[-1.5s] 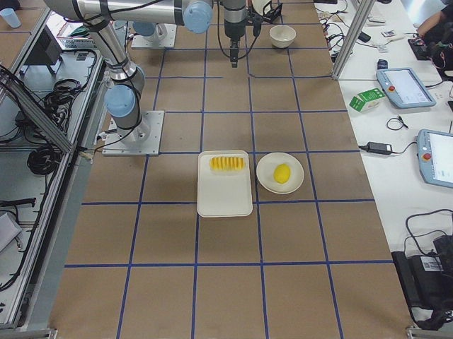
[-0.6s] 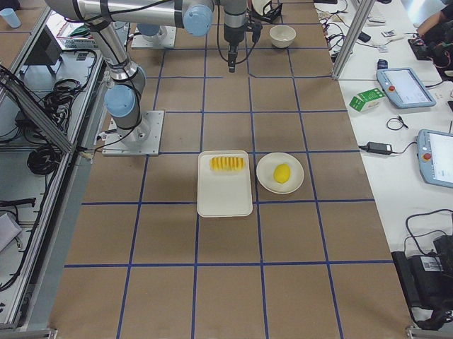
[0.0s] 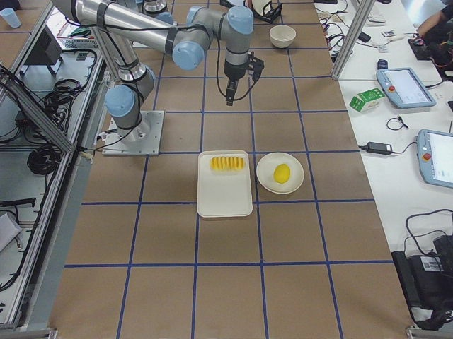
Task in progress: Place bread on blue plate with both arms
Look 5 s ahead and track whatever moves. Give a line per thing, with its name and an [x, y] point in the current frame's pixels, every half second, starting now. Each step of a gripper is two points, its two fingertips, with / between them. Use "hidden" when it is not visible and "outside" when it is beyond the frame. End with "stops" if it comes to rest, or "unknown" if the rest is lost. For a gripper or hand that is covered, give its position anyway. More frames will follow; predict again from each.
yellow ridged bread: [227, 164] [227, 164] [227, 164] [227, 164] [229, 163] [241, 145] [249, 125] [254, 104] [258, 88] stops
blue plate: hidden hidden hidden hidden hidden hidden hidden hidden [232, 24] [233, 27] [234, 33]
right gripper: [229, 106]/[229, 100] [228, 131]/[228, 125] [226, 156]/[226, 149] [225, 171]/[225, 164] [225, 172]/[226, 165] [237, 152]/[237, 146] [246, 132]/[246, 125] [251, 110]/[251, 104] [255, 93]/[255, 88] stops

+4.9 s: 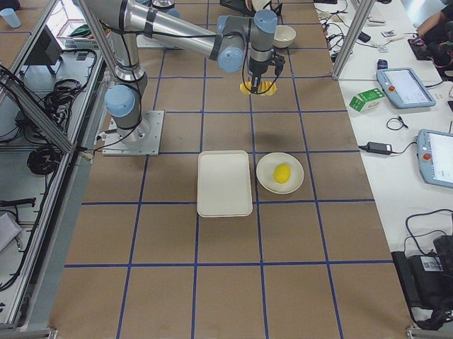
yellow ridged bread: [258, 88] [258, 89] [258, 89] [258, 88] [259, 86] [258, 82] [252, 76] [245, 70] [242, 69] [242, 72] [242, 72]
blue plate: [234, 30] [236, 43] [239, 57] [241, 66] [242, 70] stops
right gripper: [255, 94]/[255, 88] [255, 94]/[255, 89] [254, 95]/[254, 89] [255, 94]/[255, 88] [256, 92]/[256, 86] [255, 89]/[255, 83] [249, 82]/[249, 77] [243, 75]/[243, 70] [240, 74]/[240, 69] [240, 77]/[240, 72] [245, 74]/[245, 69]
left gripper: outside outside [240, 54]/[240, 51] [240, 56]/[240, 53] [240, 61]/[240, 57] [240, 64]/[240, 60] outside outside outside outside outside

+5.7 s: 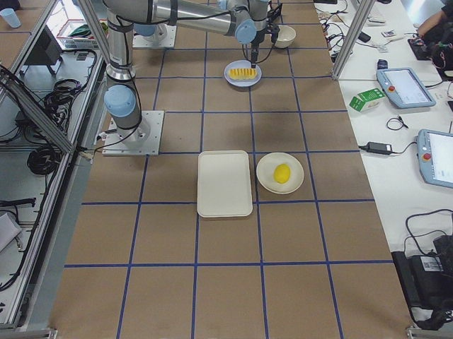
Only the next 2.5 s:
right gripper: [253, 68]/[253, 63] [251, 65]/[251, 60] [248, 63]/[248, 58] [246, 61]/[246, 57] stops

